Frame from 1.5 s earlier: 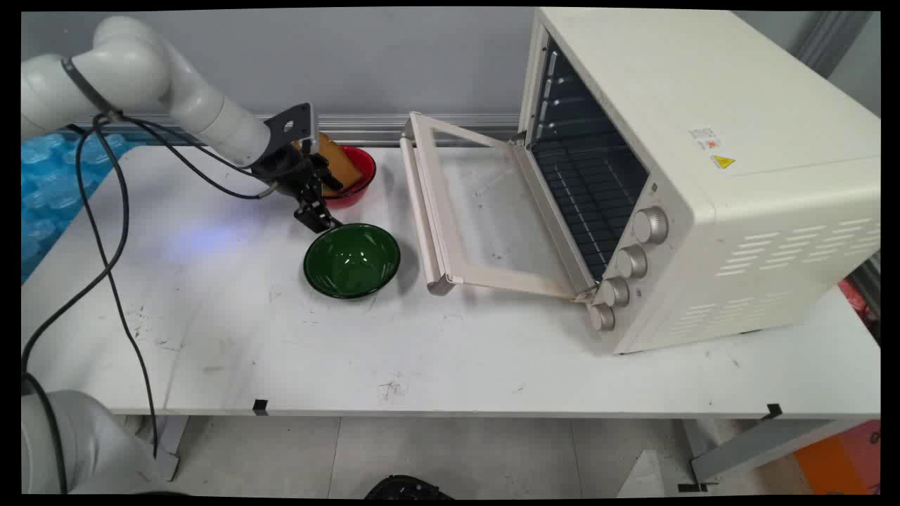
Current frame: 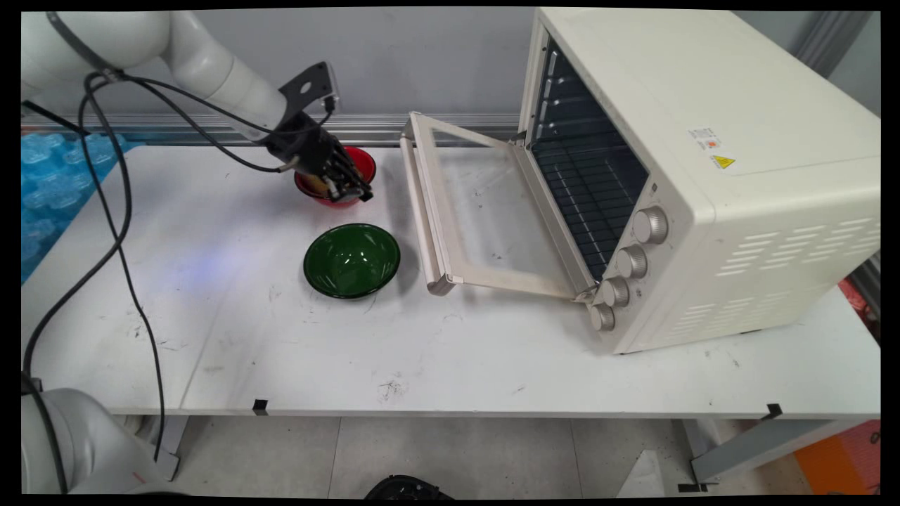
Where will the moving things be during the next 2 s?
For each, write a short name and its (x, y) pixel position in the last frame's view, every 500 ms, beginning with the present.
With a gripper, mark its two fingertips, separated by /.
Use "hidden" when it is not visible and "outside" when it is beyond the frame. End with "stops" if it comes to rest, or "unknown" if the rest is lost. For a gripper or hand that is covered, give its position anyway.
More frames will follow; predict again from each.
cream-framed glass oven door: (484, 209) (485, 208) (487, 206) (491, 202) (503, 184)
black robot gripper: (371, 194)/(363, 200) (389, 197)/(379, 203) (406, 200)/(396, 207) (427, 197)/(416, 204) (459, 171)/(450, 179)

